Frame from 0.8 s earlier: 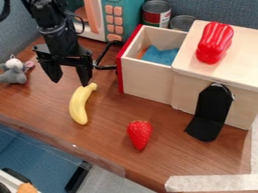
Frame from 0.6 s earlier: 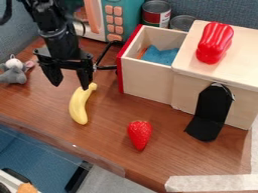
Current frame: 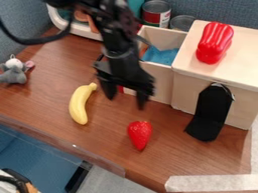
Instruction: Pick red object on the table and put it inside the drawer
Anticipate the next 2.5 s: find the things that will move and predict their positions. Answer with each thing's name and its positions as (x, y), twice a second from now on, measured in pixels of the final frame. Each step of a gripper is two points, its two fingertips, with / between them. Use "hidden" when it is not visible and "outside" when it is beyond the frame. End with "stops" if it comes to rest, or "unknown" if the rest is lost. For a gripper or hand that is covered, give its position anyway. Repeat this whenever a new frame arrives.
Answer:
red toy strawberry: (139, 134) (141, 135) (140, 127) (140, 93) (152, 47) (156, 49)
black robot gripper: (110, 100)/(141, 109) (119, 123)/(149, 137) (122, 130)/(151, 144) (124, 101)/(150, 110) (138, 57)/(164, 63) (141, 55)/(167, 62)

